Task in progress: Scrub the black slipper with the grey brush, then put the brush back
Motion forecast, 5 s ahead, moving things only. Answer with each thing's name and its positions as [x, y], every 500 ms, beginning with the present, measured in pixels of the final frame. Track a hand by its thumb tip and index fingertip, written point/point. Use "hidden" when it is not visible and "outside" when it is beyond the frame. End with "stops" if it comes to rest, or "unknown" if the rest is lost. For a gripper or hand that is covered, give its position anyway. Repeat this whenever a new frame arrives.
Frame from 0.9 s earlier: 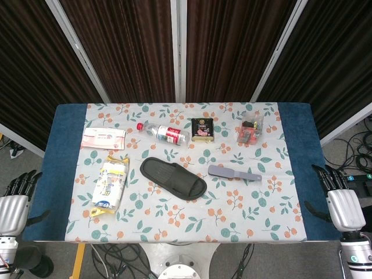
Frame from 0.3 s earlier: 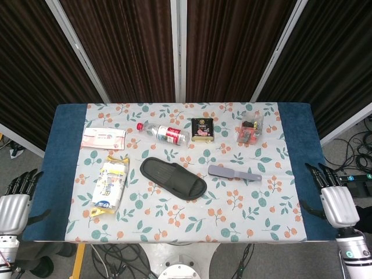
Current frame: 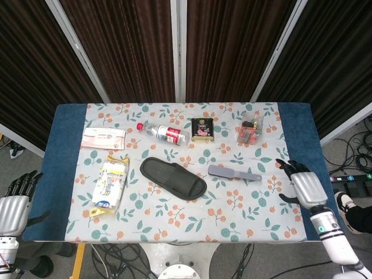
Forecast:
grey brush: [233, 173] [233, 173] [233, 173] [232, 174] [232, 175] [231, 174] [233, 170] [225, 171] [217, 170] [212, 172] [196, 172]
left robot hand: [50, 211]/[43, 173] [50, 212]/[43, 174] [49, 214]/[41, 176] [46, 217]/[38, 178] [46, 217]/[37, 179] [46, 216]/[37, 178] [61, 204]/[57, 168] [115, 187]/[126, 157] [148, 179]/[166, 155] [152, 181]/[170, 160] [153, 183]/[169, 162]
right robot hand: [279, 194]/[276, 159] [251, 186]/[245, 167] [246, 188]/[241, 171] [239, 189]/[237, 171] [236, 186]/[236, 171] [233, 182]/[235, 171] [238, 177]/[239, 168] [234, 176]/[232, 167] [227, 174]/[224, 165] [220, 176]/[217, 167] [205, 175]/[201, 167]

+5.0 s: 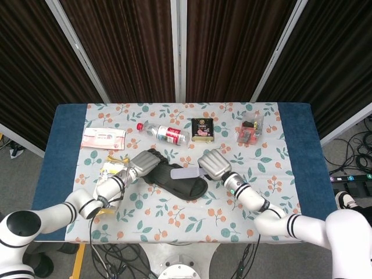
grey brush: [195, 172] [199, 183] [191, 178] [201, 182] [197, 178] [208, 183] [232, 169] [231, 168] [231, 171] stops
left robot hand: [153, 183]/[169, 162] [151, 184]/[167, 163] [152, 184]/[168, 163] [151, 184]/[167, 163] [151, 184]/[167, 163] [150, 183]/[166, 162] [148, 180]/[168, 153] [126, 169]/[138, 137] [116, 172]/[125, 139] [86, 170]/[90, 134] [49, 192]/[43, 155]
right robot hand: [204, 175]/[200, 167] [209, 184]/[203, 178] [201, 180]/[195, 173] [210, 184]/[205, 177] [206, 180]/[201, 173] [216, 186]/[212, 178] [239, 174]/[237, 165] [237, 175]/[235, 162] [240, 182]/[231, 161] [264, 174]/[256, 139] [311, 190]/[317, 153]

